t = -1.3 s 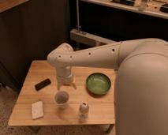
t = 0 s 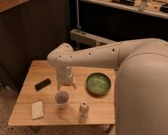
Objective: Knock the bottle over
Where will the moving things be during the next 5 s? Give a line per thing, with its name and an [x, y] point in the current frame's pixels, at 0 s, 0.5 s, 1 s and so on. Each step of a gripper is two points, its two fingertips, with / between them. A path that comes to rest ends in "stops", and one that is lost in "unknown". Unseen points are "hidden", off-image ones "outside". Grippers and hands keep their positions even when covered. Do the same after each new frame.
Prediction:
robot's right gripper: [59, 89]/[75, 87] [59, 89]/[75, 87] [58, 90]/[78, 87] [56, 90]/[80, 87] [57, 90]/[82, 88] [59, 92]/[85, 90] [61, 93]/[87, 91] [61, 92]/[87, 90] [62, 92]/[88, 90] [63, 92]/[89, 90] [65, 93]/[90, 91]

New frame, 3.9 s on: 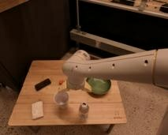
robot's right gripper: [62, 92]/[87, 90] [63, 93]/[89, 91] [65, 93]/[90, 91] [67, 93]/[92, 90] [67, 92]/[92, 88] [67, 93]/[93, 88] [68, 94]/[94, 87] [68, 96]/[94, 88] [69, 99]/[95, 89] [70, 101]/[95, 90] [70, 103]/[96, 92]

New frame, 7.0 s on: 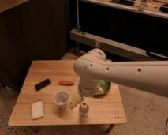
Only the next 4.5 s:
robot's right gripper: [75, 106]/[99, 93] [79, 103]/[102, 94] [85, 106]/[101, 102] [92, 116]/[97, 116] [89, 122]/[90, 122] [84, 123]/[85, 123] [84, 124]/[85, 124] [82, 119]/[83, 119] [80, 114]/[80, 114] [79, 110]/[80, 110]

